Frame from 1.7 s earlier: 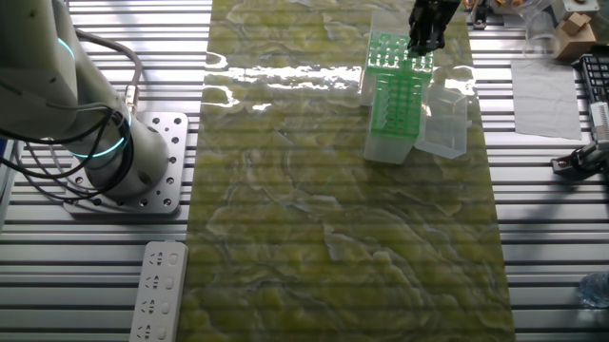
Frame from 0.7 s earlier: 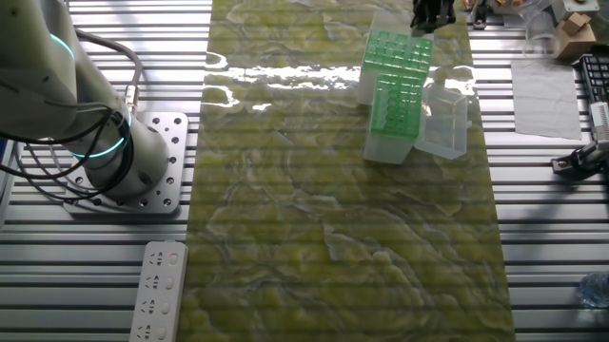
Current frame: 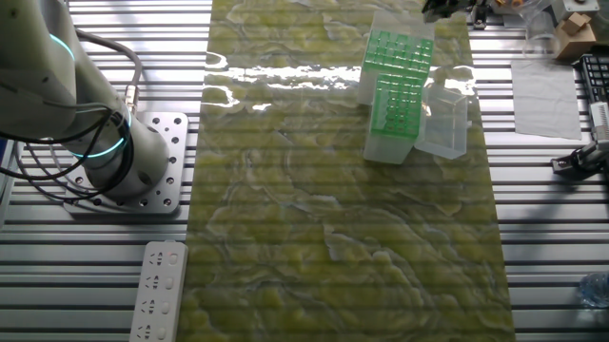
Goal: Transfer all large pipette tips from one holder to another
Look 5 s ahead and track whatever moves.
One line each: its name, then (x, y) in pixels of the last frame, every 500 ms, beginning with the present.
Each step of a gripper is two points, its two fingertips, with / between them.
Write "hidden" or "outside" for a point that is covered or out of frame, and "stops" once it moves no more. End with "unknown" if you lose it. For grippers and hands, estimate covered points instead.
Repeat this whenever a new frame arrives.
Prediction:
large clear pipette tip: (417, 38) (419, 39) (416, 42) (399, 55) (398, 58) (397, 60) (396, 63) (394, 66) (388, 79) (381, 94) (381, 94)
gripper: (429, 15)/(430, 19) (441, 8)/(442, 13) (424, 21)/(425, 26) (410, 32)/(412, 36) (409, 34)/(411, 39) (409, 38)/(411, 42) (408, 40)/(410, 45) (405, 44)/(406, 48) (403, 44)/(404, 49) (401, 35)/(407, 52) (411, 24)/(416, 43)

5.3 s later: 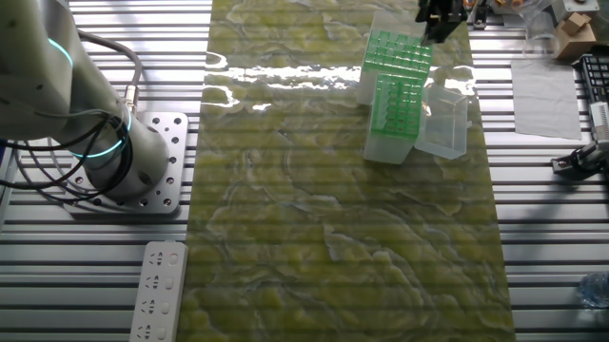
gripper: (419, 24)/(423, 43) (424, 28)/(428, 46) (421, 32)/(422, 50) (420, 35)/(422, 48) (419, 32)/(424, 49) (417, 28)/(420, 45) (411, 31)/(414, 48) (410, 35)/(412, 44) (410, 37)/(411, 42) (411, 33)/(412, 37) (414, 28)/(415, 31)

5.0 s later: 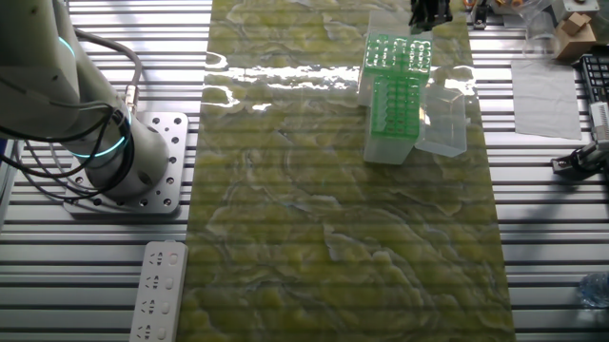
large clear pipette tip: (404, 49) (412, 39) (422, 27) (430, 18) (427, 23) (405, 50) (403, 52) (402, 52) (405, 52) stops
gripper: (413, 28)/(414, 32) (420, 19)/(421, 23) (436, 4)/(437, 8) outside outside/(449, 0) (420, 24)/(421, 28) (415, 29)/(416, 34) (414, 29)/(415, 33) (418, 26)/(420, 30) stops

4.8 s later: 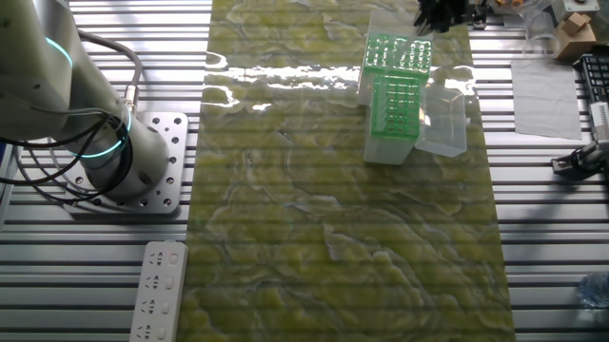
large clear pipette tip: (408, 52) (408, 54) (408, 55) (398, 60) (387, 80) (383, 92) stops
gripper: (419, 28)/(421, 33) (419, 30)/(421, 34) (418, 32)/(420, 37) (408, 38)/(409, 42) (406, 36)/(409, 43) (404, 23)/(413, 46) (409, 23)/(414, 42) (408, 31)/(411, 48) (401, 41)/(404, 58) stops

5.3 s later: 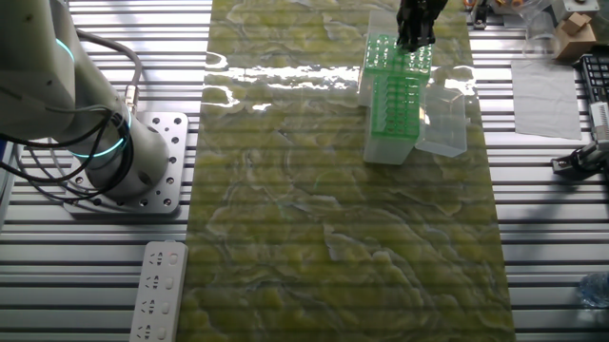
large clear pipette tip: (394, 67) (397, 55) (405, 43) (413, 34) (424, 25) (427, 29) (426, 42) (421, 64) (415, 85) (410, 95) (405, 98)
gripper: (401, 47)/(402, 52) (404, 38)/(405, 42) (415, 19)/(417, 24) (425, 9)/(427, 13) outside/(440, 2) (442, 0)/(444, 5) (441, 22)/(445, 26) (437, 52)/(441, 56) (428, 68)/(432, 72) (422, 71)/(426, 75) (417, 73)/(421, 77)

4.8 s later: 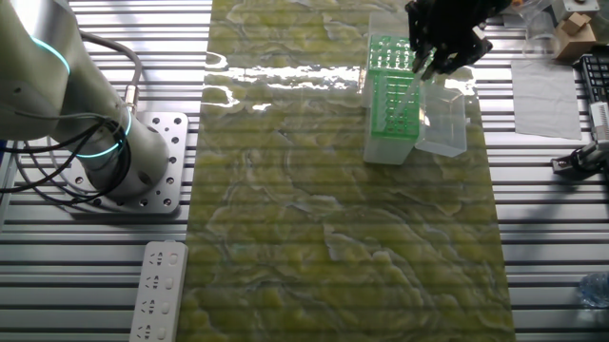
large clear pipette tip: (407, 97) (400, 105) (385, 131) stops
gripper: (419, 72)/(424, 76) (415, 74)/(419, 78) (411, 73)/(422, 82) (411, 52)/(437, 75) (419, 35)/(432, 54) (409, 22)/(417, 39) (405, 24)/(410, 35) (398, 30)/(402, 38) (395, 34)/(399, 41) (392, 37)/(396, 45) (392, 38)/(396, 45)

